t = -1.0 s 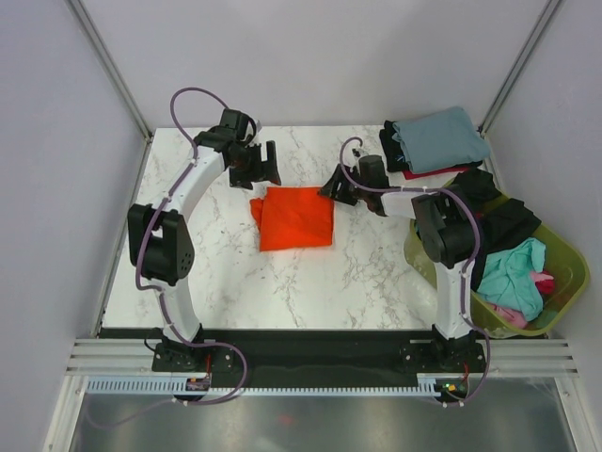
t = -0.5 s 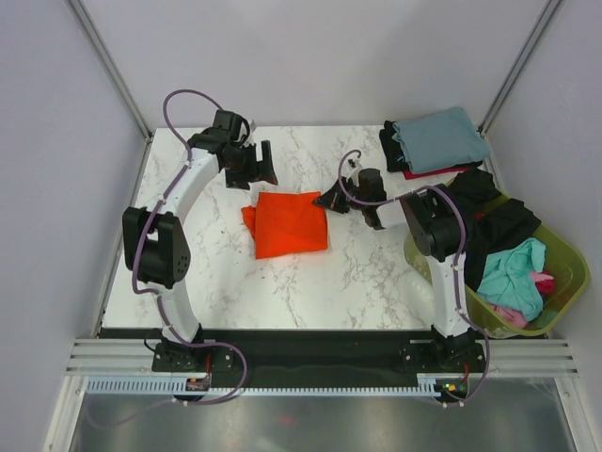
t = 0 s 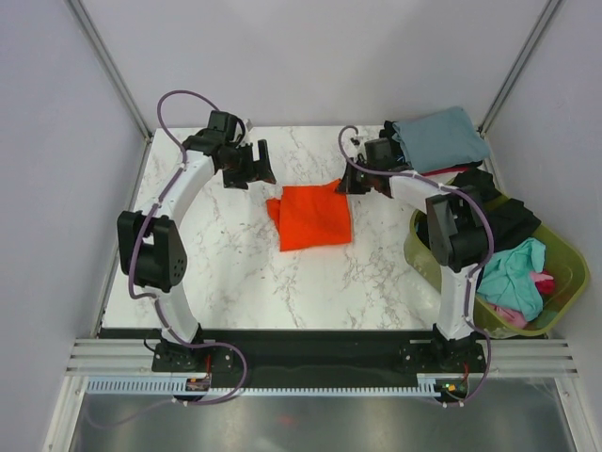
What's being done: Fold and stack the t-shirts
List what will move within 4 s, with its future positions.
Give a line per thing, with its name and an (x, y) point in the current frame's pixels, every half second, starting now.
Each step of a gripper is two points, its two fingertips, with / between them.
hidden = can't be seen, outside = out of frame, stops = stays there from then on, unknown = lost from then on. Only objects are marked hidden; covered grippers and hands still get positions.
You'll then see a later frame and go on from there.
folded orange t-shirt: (313, 217) (367, 183) (407, 142) (420, 124) (429, 129) stops
robot's left gripper: (249, 187)/(274, 182) (249, 183)/(274, 179) (249, 184)/(274, 179) (250, 184)/(275, 179) (253, 187)/(277, 181) (258, 193)/(281, 187) (259, 194)/(282, 188) (259, 187)/(282, 181) (255, 181)/(278, 175)
robot's right gripper: (339, 190)/(339, 190) (383, 151)/(383, 151) (416, 107)/(416, 107) (434, 88)/(434, 88) (447, 96)/(447, 96) (446, 111)/(449, 111) (463, 85)/(491, 93) (465, 36)/(498, 49) (304, 184)/(335, 180)

